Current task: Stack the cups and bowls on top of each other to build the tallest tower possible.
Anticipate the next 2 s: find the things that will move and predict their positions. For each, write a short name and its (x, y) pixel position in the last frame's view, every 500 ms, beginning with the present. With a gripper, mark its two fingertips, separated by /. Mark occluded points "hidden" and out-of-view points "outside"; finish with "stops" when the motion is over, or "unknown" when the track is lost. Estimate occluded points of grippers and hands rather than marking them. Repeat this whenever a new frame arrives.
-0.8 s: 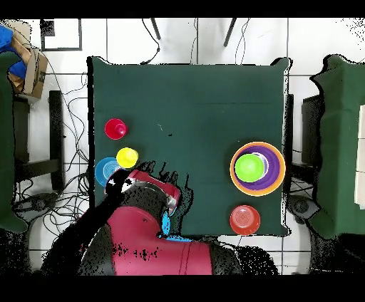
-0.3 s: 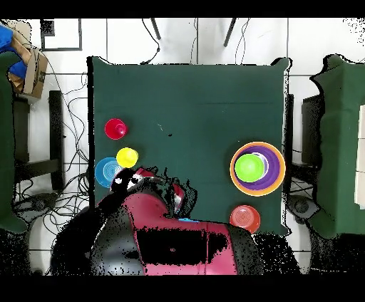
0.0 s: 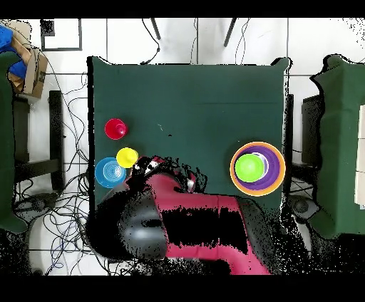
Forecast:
gripper: (171, 157)/(186, 165) (185, 151)/(199, 157) (180, 151)/(193, 155) (168, 145)/(181, 146) (165, 143)/(177, 145)

